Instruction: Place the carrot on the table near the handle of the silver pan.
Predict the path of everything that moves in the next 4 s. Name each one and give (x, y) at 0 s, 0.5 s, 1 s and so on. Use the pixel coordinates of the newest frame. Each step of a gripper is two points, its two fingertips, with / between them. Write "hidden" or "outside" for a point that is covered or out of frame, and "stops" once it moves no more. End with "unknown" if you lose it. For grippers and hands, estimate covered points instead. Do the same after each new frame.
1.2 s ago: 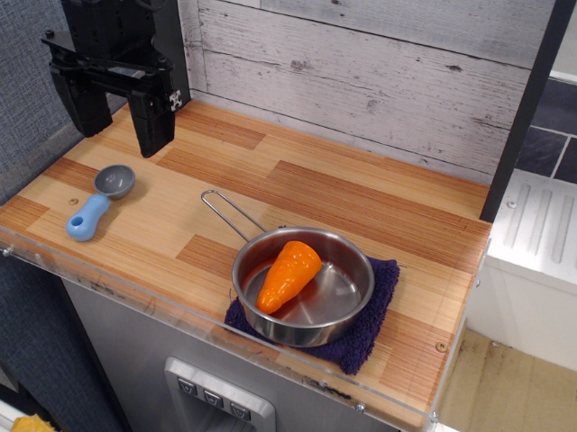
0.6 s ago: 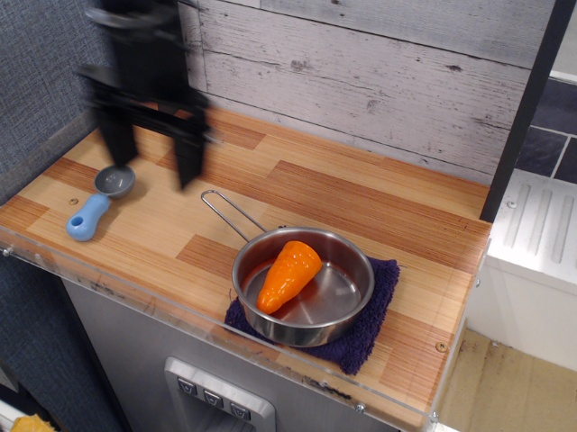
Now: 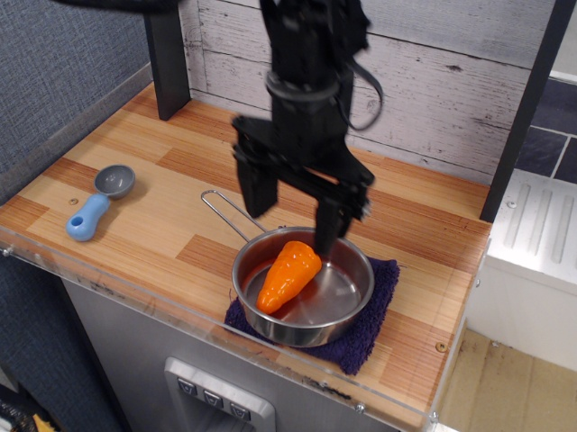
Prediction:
orange toy carrot: (289, 275) (286, 265) (267, 216) (249, 167) (231, 154) (214, 151) (196, 148) (201, 148) (214, 150)
black robot gripper: (259, 214)/(323, 256) (272, 242)/(331, 275) (255, 202)/(306, 229) (237, 163)/(281, 183) (216, 153)/(260, 171) (195, 150)/(240, 167) (174, 147)/(221, 163) (165, 126)/(217, 144) (166, 106)/(222, 125)

